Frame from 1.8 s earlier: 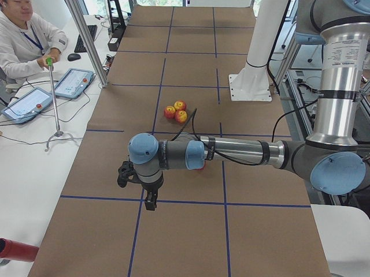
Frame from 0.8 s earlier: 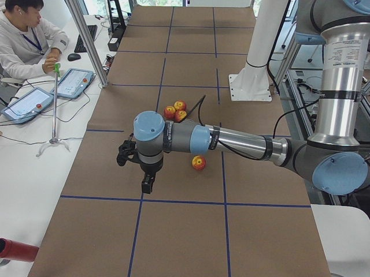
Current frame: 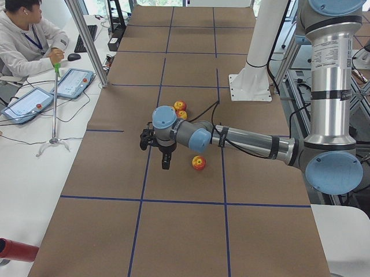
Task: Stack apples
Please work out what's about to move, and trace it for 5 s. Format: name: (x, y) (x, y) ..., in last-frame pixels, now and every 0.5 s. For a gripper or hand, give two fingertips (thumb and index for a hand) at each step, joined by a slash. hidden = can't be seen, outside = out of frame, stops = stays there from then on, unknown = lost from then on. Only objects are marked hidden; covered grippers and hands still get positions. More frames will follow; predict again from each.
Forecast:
red-yellow apple: (199, 163) (199, 163) (199, 163) (199, 163) (199, 163) (199, 163) (199, 163) (199, 163) (193, 144) (185, 121) (178, 104)
hand on the left: (60, 51)/(62, 55) (60, 53)/(62, 57) (60, 54)/(63, 58) (61, 53)/(63, 57) (60, 51)/(63, 56) (60, 50)/(62, 55) (59, 50)/(62, 55) (59, 50)/(62, 54) (48, 41)/(47, 43) (35, 30)/(29, 28) (25, 22)/(15, 17)
hand on the right: (53, 51)/(55, 55) (51, 52)/(55, 57) (51, 53)/(54, 57) (51, 53)/(54, 57) (53, 51)/(55, 56) (53, 51)/(55, 56) (53, 51)/(55, 56) (53, 51)/(55, 56) (52, 52)/(53, 57) (49, 54)/(50, 59) (48, 55)/(47, 61)
robot's left gripper: (167, 167)/(170, 150) (186, 167)/(186, 151) (196, 164)/(194, 149) (196, 165)/(194, 150) (199, 170)/(197, 155) (198, 170)/(196, 155) (198, 171)/(196, 158) (200, 172)/(199, 159) (199, 162)/(198, 151) (188, 131)/(186, 121) (180, 110)/(177, 102)

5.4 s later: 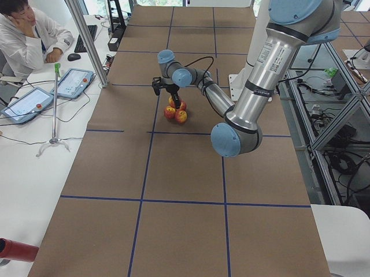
hand on the left: (23, 22)/(13, 17) (24, 21)/(14, 17) (24, 21)/(15, 17) (26, 21)/(19, 17) (29, 20)/(24, 18) stops
robot's left gripper: (178, 109)/(175, 101) (180, 110)/(178, 103) (181, 112)/(179, 104) (179, 112)/(177, 104) (179, 112)/(177, 104) (179, 112)/(176, 102) (177, 108)/(175, 97) (166, 113)/(166, 100) (153, 145)/(157, 130) (149, 193)/(157, 175) (156, 209)/(164, 189)

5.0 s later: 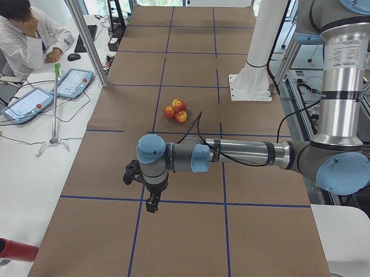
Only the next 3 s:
hand on the left: (30, 20)/(27, 18) (32, 20)/(28, 19) (29, 21)/(26, 19) (25, 21)/(23, 18) stops
robot's left gripper: (156, 209)/(164, 189) (158, 207)/(165, 187) (154, 199)/(162, 178) (150, 193)/(159, 174) stops

